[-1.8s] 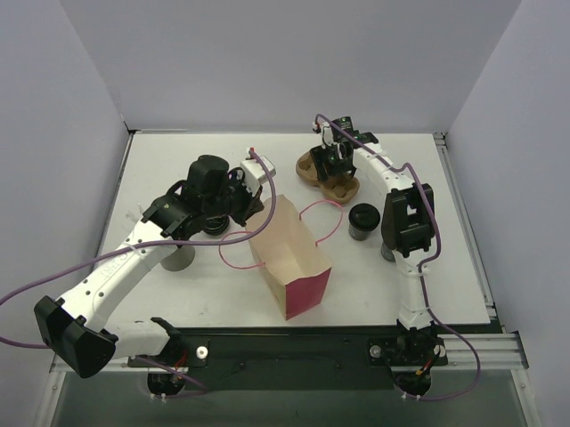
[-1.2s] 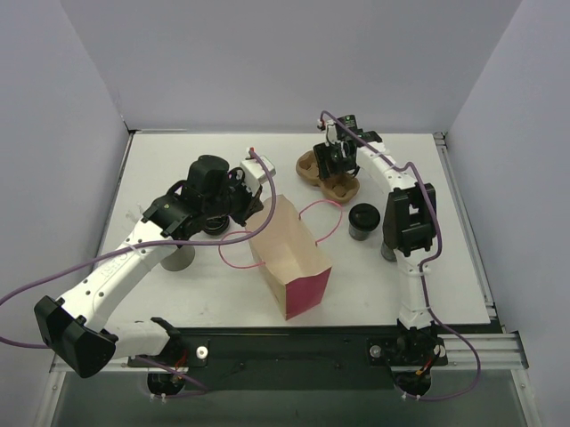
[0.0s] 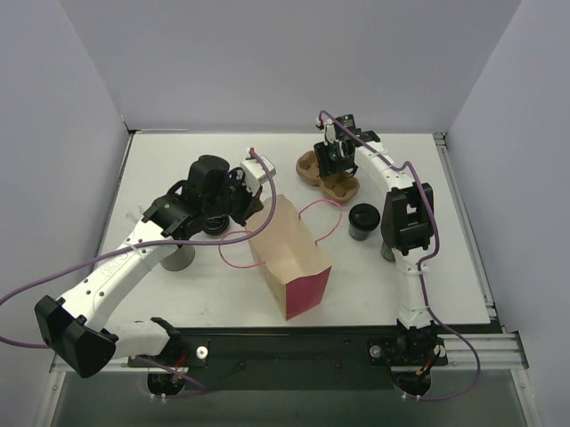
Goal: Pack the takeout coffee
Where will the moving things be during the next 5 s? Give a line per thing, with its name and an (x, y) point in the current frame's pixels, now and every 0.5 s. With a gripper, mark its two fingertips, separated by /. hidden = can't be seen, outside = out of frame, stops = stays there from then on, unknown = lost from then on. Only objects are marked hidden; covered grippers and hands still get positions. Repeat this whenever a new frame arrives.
robot's left gripper: (262, 205)/(262, 205) (262, 205)/(262, 205) (254, 197)/(263, 205) (249, 188)/(260, 197) (247, 187)/(259, 197) stops
robot's right gripper: (321, 177)/(332, 173) (322, 176)/(331, 173) (322, 173)/(331, 170) (328, 176)/(337, 174) (330, 166)/(340, 164) (331, 169)/(341, 168) (329, 175)/(342, 173) (327, 175)/(341, 171) (328, 179)/(341, 175) stops

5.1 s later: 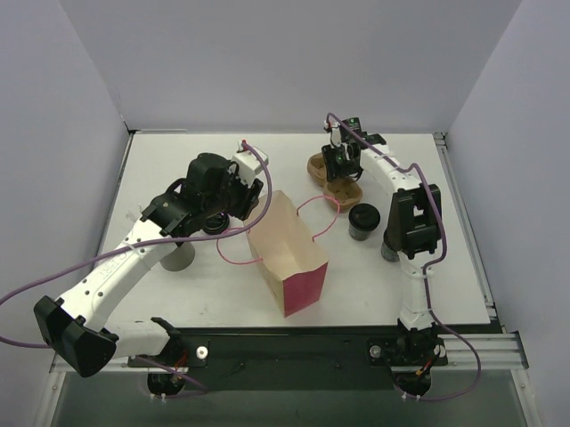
paper bag with pink handles: (288, 252) (289, 246) (290, 241) stops
brown pulp cup carrier: (335, 179) (340, 158) (346, 136) (328, 151) (305, 177) (293, 205) (297, 216) (295, 218) (290, 225) (288, 233) (288, 239)
robot's left gripper: (245, 191)/(258, 201) (243, 192)/(256, 202) (238, 183)/(253, 192) (232, 179)/(250, 188) (227, 190)/(245, 197) (213, 188)/(233, 190) (211, 190)/(232, 191) (213, 195)/(234, 196) stops
robot's right gripper: (329, 180)/(339, 177) (330, 163)/(340, 160) (336, 141)/(347, 139) (325, 140)/(338, 135) (298, 178)/(309, 172) (286, 207)/(298, 200) (292, 220)/(303, 212) (288, 223)/(298, 215) (285, 225)/(295, 217) (284, 228)/(294, 220) (278, 238)/(299, 222)

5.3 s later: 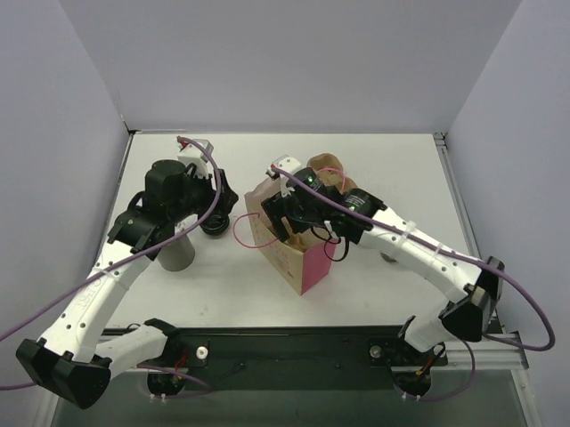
robot's left gripper: (216, 192)/(237, 195) (235, 180)/(254, 188) (247, 182)/(263, 189) (250, 193)/(256, 196) (256, 193)/(257, 193) (259, 189)/(259, 189) (255, 189)/(258, 190) (253, 192)/(257, 193) (249, 195)/(257, 198) stops
robot's right gripper: (275, 227)/(299, 210) (290, 202)/(318, 189) (324, 189)/(356, 179) (324, 193)/(356, 186) (323, 201)/(354, 195) (335, 195)/(367, 192) (362, 193)/(393, 197) (355, 205)/(385, 207) (353, 213)/(382, 212) stops

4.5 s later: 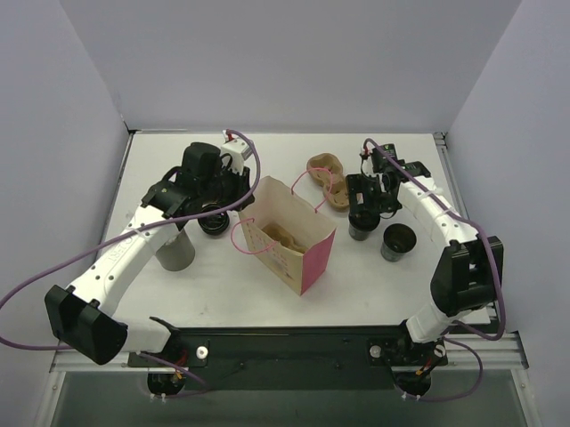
paper bag with pink handles: (287, 235) (287, 235) (287, 235) (287, 235) (287, 235) (287, 234) (288, 233) (291, 220) stops
brown pulp cup carrier: (285, 244) (285, 244) (285, 244) (285, 244) (285, 244) (285, 243) (286, 242) (288, 224) stops
black lidded coffee cup: (363, 222) (364, 222) (364, 221) (364, 220) (365, 220) (362, 207) (347, 167) (304, 197) hidden hidden hidden
robot's left gripper: (249, 196)/(254, 198) (247, 197)/(254, 200) (247, 197)/(253, 200) (246, 196)/(253, 199) (244, 195)/(251, 198) (245, 195)/(248, 197) (249, 194)/(249, 194) (254, 181)/(254, 181) (255, 207)/(255, 207) (249, 207)/(249, 207) (247, 204)/(247, 204)
robot's right gripper: (352, 214)/(381, 211) (354, 215)/(381, 212) (355, 215)/(380, 212) (355, 215)/(380, 212) (356, 215)/(380, 212) (364, 204)/(390, 202) (352, 163)/(382, 153) (302, 205)/(327, 181) (292, 237)/(310, 211) (286, 242)/(301, 215) (281, 236)/(295, 206)

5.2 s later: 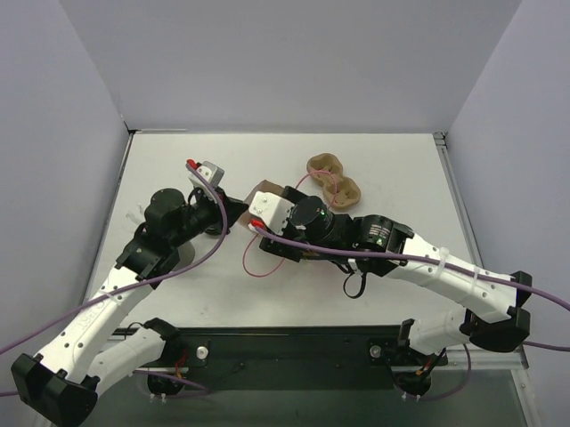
paper bag with pink handles: (289, 221) (289, 225) (293, 228) (298, 231) (298, 235) (298, 238) (298, 242) (299, 243) stops
brown pulp cup carrier: (287, 226) (290, 223) (295, 224) (298, 227) (298, 230) (298, 234) (298, 238) hidden hidden hidden hidden
robot's left gripper: (247, 204)/(247, 204) (253, 206)/(253, 206) (253, 214)/(253, 214) (253, 221)/(253, 221) (248, 230)/(248, 230) (246, 236)/(256, 241) (248, 230)/(258, 236) (261, 236)/(261, 236) (261, 241)/(261, 241) stops
robot's right gripper: (280, 236)/(293, 206) (289, 252)/(299, 224) (297, 250)/(308, 224) (300, 247)/(309, 221) (303, 251)/(309, 224) (309, 260)/(312, 232) (310, 262)/(313, 235) (314, 261)/(317, 234) (316, 254)/(319, 227) (321, 254)/(323, 228) (319, 249)/(320, 224)

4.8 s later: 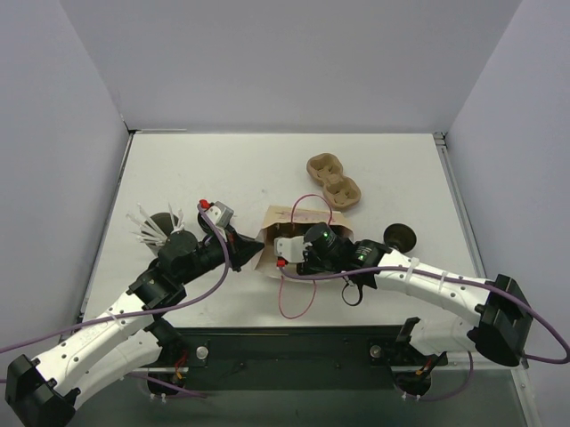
paper bag with pink handles: (303, 244) (304, 243) (301, 242) (299, 240) (298, 237) (299, 235) (300, 234) (300, 233) (300, 232) stops
robot's left gripper: (263, 242)/(263, 242) (263, 243)/(263, 243) (263, 245)/(263, 245) (262, 245)/(262, 245) (261, 242)/(261, 242) (261, 242)/(261, 242) (262, 238)/(262, 238) (262, 233)/(262, 233) (263, 230)/(263, 230) (263, 229)/(263, 229) (263, 226)/(263, 226)
robot's right gripper: (320, 250)/(321, 225) (317, 247)/(318, 221) (313, 246)/(313, 221) (311, 240)/(312, 216) (312, 240)/(312, 216) (313, 236)/(314, 212) (312, 233)/(313, 209) (312, 233)/(314, 204) (313, 237)/(316, 207) (311, 241)/(314, 211) (312, 240)/(316, 211)

